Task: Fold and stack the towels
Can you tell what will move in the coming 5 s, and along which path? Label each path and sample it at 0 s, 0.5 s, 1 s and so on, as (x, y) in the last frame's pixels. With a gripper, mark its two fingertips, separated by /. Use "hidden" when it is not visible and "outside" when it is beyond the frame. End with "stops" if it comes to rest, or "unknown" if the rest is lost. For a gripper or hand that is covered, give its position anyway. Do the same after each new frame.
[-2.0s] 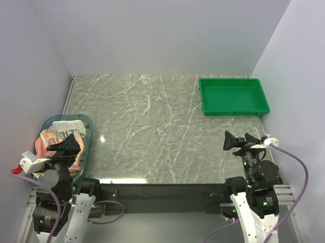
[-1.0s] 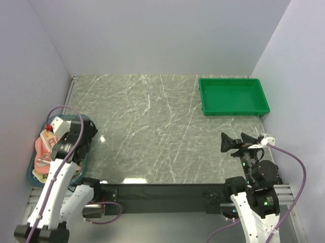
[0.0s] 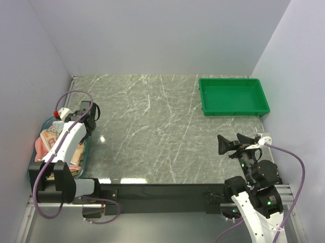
striped RABBIT print towel: (64, 140) (83, 128) (102, 115) (122, 124) (142, 133) (158, 140) (158, 140) (158, 140) (161, 133) (169, 109) (172, 135)
robot's left gripper: (78, 141)/(83, 133) (77, 138)/(77, 138) (105, 87)/(105, 87) (139, 123)/(140, 123) (139, 150)/(155, 146) (134, 124)/(147, 119) (131, 124)/(143, 119) (128, 124)/(141, 120) (124, 121)/(137, 116) (114, 116)/(126, 109) (117, 129)/(128, 122)
robot's right gripper: (219, 134)/(236, 133) (218, 134)/(235, 133) (218, 134)/(235, 133) (219, 134)/(236, 132) (200, 124)/(215, 124) (179, 117)/(185, 117) (166, 119)/(174, 118) (166, 123)/(172, 122) (173, 119)/(173, 119) (174, 86)/(174, 86) (174, 166)/(175, 165)

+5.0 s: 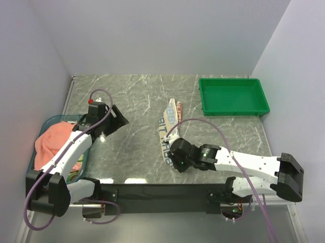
striped RABBIT print towel: (172, 135) (174, 138) (174, 138) (174, 138) (174, 138) (174, 136) (171, 124) (167, 87) (161, 78) (155, 80) (153, 82)
robot's left gripper: (117, 129)/(128, 122) (138, 121)/(150, 116) (157, 127)/(170, 125) (166, 151)/(178, 152) (171, 163)/(181, 164) (173, 161)/(173, 161) (147, 126)/(147, 126) (137, 56)/(137, 56) (130, 53)/(130, 53) (129, 54)/(129, 54) (124, 60)/(124, 60)
robot's right gripper: (174, 166)/(175, 165) (181, 141)/(189, 140) (186, 144)/(194, 145) (183, 143)/(190, 144) (184, 143)/(188, 144) (187, 144)/(187, 144) (194, 117)/(194, 117) (206, 58)/(206, 58) (208, 52)/(208, 52) (186, 45)/(186, 45) (189, 52)/(189, 52)

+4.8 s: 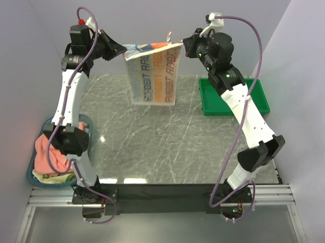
striped RABBIT print towel: (153, 73) (154, 98) (155, 123) (155, 138) (155, 138) (157, 142) (159, 147) stops
robot's left gripper: (126, 48)/(126, 48) (129, 113)/(129, 113) (130, 158)/(134, 154) (124, 153)/(132, 145) (128, 108)/(137, 104) (136, 117)/(145, 114) (138, 128)/(148, 125) (125, 106)/(136, 104) (128, 112)/(138, 110) stops
robot's right gripper: (184, 39)/(184, 39) (188, 104)/(188, 104) (189, 150)/(191, 150) (187, 148)/(194, 148) (166, 108)/(171, 107) (167, 124)/(171, 123) (178, 142)/(183, 141) (175, 107)/(183, 105) (172, 109)/(178, 106) (172, 112)/(178, 109) (173, 111)/(177, 110)

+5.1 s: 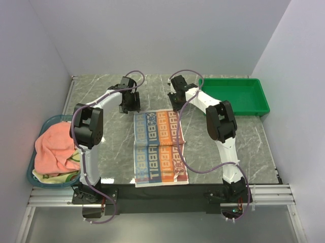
striped RABBIT print towel: (159, 148) (159, 148) (159, 148) (159, 148) (158, 145) (155, 120) (155, 121) (155, 126) (155, 129) (155, 131) (155, 131)
robot's left gripper: (128, 113)/(139, 112) (131, 112)/(141, 111) (131, 115)/(139, 114) (137, 114)/(137, 114) (137, 104)/(137, 104) (134, 75)/(134, 75) (135, 89)/(135, 89) (133, 106)/(133, 106) (132, 120)/(132, 120) (132, 126)/(132, 126) (132, 126)/(132, 126)
robot's right gripper: (174, 111)/(176, 110) (173, 111)/(173, 111) (173, 112)/(173, 112) (173, 112)/(173, 112) (174, 105)/(174, 105) (173, 71)/(173, 71) (175, 89)/(175, 89) (175, 103)/(175, 103) (176, 120)/(176, 120) (176, 125)/(176, 125) (177, 126)/(177, 126)

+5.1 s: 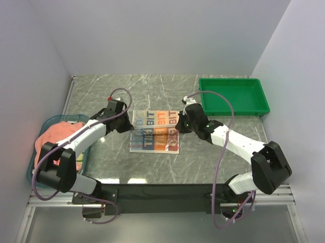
striped RABBIT print towel: (155, 132) (155, 132) (155, 132) (155, 133) (156, 134) (156, 134) (155, 136) (154, 138) (154, 140) (155, 140) (153, 143)
robot's left gripper: (132, 128)/(132, 128) (133, 139)/(133, 139) (132, 136)/(132, 136) (131, 137)/(131, 137) (124, 144)/(133, 140) (126, 134)/(136, 130) (133, 137)/(141, 134) (133, 151)/(141, 149) (134, 163)/(143, 161) (140, 148)/(147, 146) (141, 160)/(146, 159)
robot's right gripper: (177, 127)/(177, 127) (177, 139)/(177, 139) (177, 139)/(177, 139) (175, 138)/(175, 138) (178, 146)/(183, 145) (171, 133)/(177, 132) (168, 136)/(173, 136) (170, 148)/(174, 146) (177, 158)/(181, 157) (169, 146)/(173, 145) (174, 154)/(177, 154)

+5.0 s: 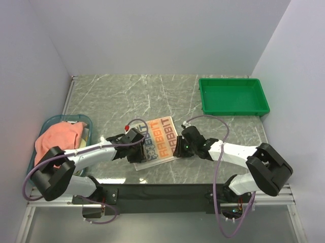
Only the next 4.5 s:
striped RABBIT print towel: (153, 143) (152, 146) (152, 147) (152, 147) (152, 147) (152, 147) (152, 146) (155, 146) (160, 147) (160, 147)
robot's left gripper: (140, 161)/(146, 160) (140, 136)/(151, 132) (137, 122)/(142, 118) (134, 128)/(137, 124) (128, 127)/(133, 122) (128, 126)/(130, 124) (125, 133)/(128, 130) (134, 129)/(137, 127) (130, 119)/(141, 116) (121, 116)/(137, 116)
robot's right gripper: (174, 154)/(177, 154) (160, 123)/(170, 125) (143, 114)/(151, 117) (146, 118)/(153, 122) (155, 114)/(161, 118) (156, 114)/(162, 117) (157, 127)/(165, 128) (169, 144)/(178, 144) (177, 140)/(186, 138) (174, 118)/(182, 113)

